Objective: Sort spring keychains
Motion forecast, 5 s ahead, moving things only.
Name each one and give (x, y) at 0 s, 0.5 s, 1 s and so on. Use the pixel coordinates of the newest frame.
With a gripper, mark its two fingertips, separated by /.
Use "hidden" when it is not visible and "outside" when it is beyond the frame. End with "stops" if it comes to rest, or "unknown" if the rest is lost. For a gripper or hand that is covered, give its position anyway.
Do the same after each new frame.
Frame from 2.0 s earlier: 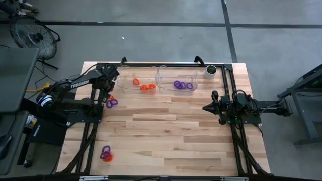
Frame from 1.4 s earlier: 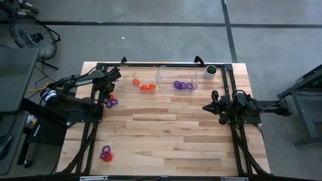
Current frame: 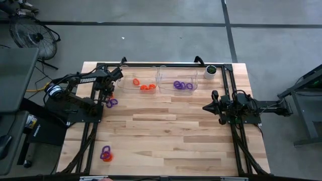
orange spring keychain: (110, 96) (111, 94) (110, 89) (108, 82) (118, 73) (130, 73) (139, 79) (145, 81) (150, 80) stops
robot's left gripper: (110, 94)/(110, 94) (111, 93)/(111, 93) (110, 88)/(110, 88) (107, 79)/(107, 79) (119, 68)/(119, 68) (136, 68)/(136, 68) (139, 76)/(140, 76) (135, 78)/(140, 79) (114, 82)/(120, 82) (113, 97)/(119, 97) (117, 105)/(122, 107)

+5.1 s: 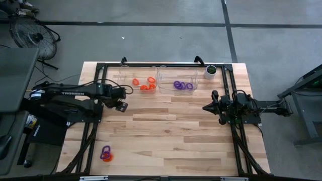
purple spring keychain: hidden (109, 104) (109, 104) (109, 104) (109, 104) hidden hidden hidden (116, 110) stops
robot's left gripper: (116, 105)/(121, 107) (115, 103)/(120, 105) (117, 100)/(122, 102) (115, 101)/(120, 103) (114, 103)/(119, 104) (118, 108)/(123, 110) (122, 112)/(126, 114) (124, 113)/(128, 115) (125, 114)/(126, 114) (125, 114)/(125, 114) (132, 110)/(132, 110)

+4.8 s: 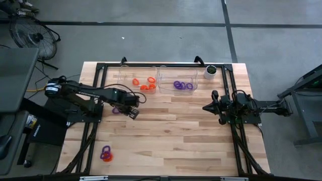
purple spring keychain: hidden hidden (149, 87) (163, 79) (172, 78) (175, 83) (175, 89) stops
robot's left gripper: (129, 112)/(129, 112) (140, 101)/(140, 101) (151, 91)/(151, 91) (165, 82)/(165, 82) (171, 81)/(171, 81) (172, 79)/(174, 81) (169, 75)/(173, 79) (155, 76)/(157, 78) (144, 87)/(145, 88) (126, 104)/(127, 104) (121, 114)/(123, 115)

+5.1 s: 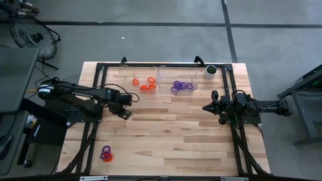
purple spring keychain: hidden hidden hidden hidden hidden hidden (144, 92) (166, 79) (174, 83) hidden (166, 87)
robot's left gripper: (120, 114)/(123, 116) (117, 110)/(122, 114) (117, 112)/(122, 116) (118, 114)/(121, 115) (121, 114)/(121, 114) (132, 110)/(132, 110) (146, 91)/(146, 91) (166, 78)/(166, 78) (173, 80)/(173, 80) (169, 82)/(170, 84) (164, 81)/(167, 86)

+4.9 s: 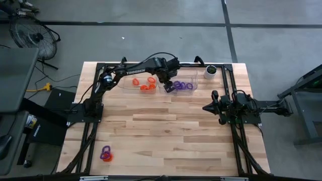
robot's left gripper: (166, 81)/(169, 86) (158, 81)/(161, 85) (148, 89)/(152, 93) (131, 104)/(135, 106) (116, 121)/(121, 122) (113, 139)/(119, 139) (109, 153)/(115, 154) (101, 156)/(105, 158) (104, 158)/(108, 161) stops

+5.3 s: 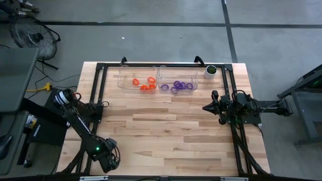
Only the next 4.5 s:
purple spring keychain: hidden hidden hidden hidden (160, 82) (173, 79) (172, 85) stops
robot's left gripper: (106, 159)/(106, 159) (102, 158)/(103, 158) (112, 140)/(112, 140) (146, 109)/(146, 109) (162, 83)/(162, 83) (175, 77)/(175, 77) (171, 75)/(173, 79) (151, 77)/(155, 82) (134, 91)/(140, 95) (119, 119)/(127, 120)

